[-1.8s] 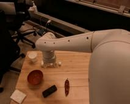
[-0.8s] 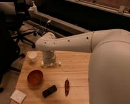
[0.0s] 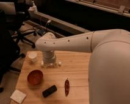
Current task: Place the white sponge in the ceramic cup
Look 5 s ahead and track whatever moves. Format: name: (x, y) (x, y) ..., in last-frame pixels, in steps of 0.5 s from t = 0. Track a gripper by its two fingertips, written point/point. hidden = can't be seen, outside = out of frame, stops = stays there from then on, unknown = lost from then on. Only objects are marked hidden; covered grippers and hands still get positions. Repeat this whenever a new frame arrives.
robot's right gripper: (46, 68)/(59, 67) (46, 68)/(58, 67) (29, 72)/(42, 66) (18, 81)/(30, 72) (9, 96)/(20, 82) (5, 103)/(15, 88) (7, 101)/(17, 88) (9, 100)/(19, 88) (10, 102)/(19, 89) (10, 102)/(19, 90) (9, 102)/(19, 89)

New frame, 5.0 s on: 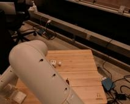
white sponge: (18, 97) (18, 97) (19, 97) (19, 97) (19, 96) (17, 91) (17, 80) (21, 65) (25, 56) (28, 54) (31, 52)
robot's right gripper: (9, 102)/(19, 89) (9, 102)/(19, 90) (10, 100)/(20, 88) (12, 98)/(19, 90) (12, 98)/(20, 89) (10, 92)/(18, 84) (10, 80)/(18, 73) (14, 63)/(22, 58) (18, 54)/(26, 50) (22, 50)/(29, 46) (25, 49)/(32, 45)

